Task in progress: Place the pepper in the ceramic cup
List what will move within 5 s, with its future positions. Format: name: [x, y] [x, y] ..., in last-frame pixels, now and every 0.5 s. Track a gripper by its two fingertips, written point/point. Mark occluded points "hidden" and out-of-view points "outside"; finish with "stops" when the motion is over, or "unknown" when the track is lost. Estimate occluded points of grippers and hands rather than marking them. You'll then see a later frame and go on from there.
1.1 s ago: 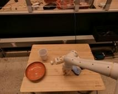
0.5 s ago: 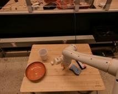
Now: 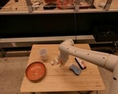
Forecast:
small red pepper: [61, 65] [59, 62] [56, 59] [52, 56] [50, 55] [47, 54] [45, 53] [44, 53] stops
robot's right gripper: [61, 64]/[60, 64] [58, 61]/[57, 60] [55, 58]/[54, 58] [52, 56]/[51, 56] [50, 54]/[49, 54] [48, 53]/[47, 53] [46, 53]/[45, 52] [45, 53]/[44, 52] stops

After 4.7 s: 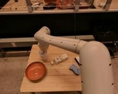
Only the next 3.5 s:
robot's right gripper: [44, 53]/[43, 52] [44, 52]/[43, 52] [44, 52]/[43, 52] [44, 52]/[43, 52] [44, 52]/[43, 52] [44, 53]/[42, 52] [46, 53]/[42, 52] [48, 54]/[39, 51]

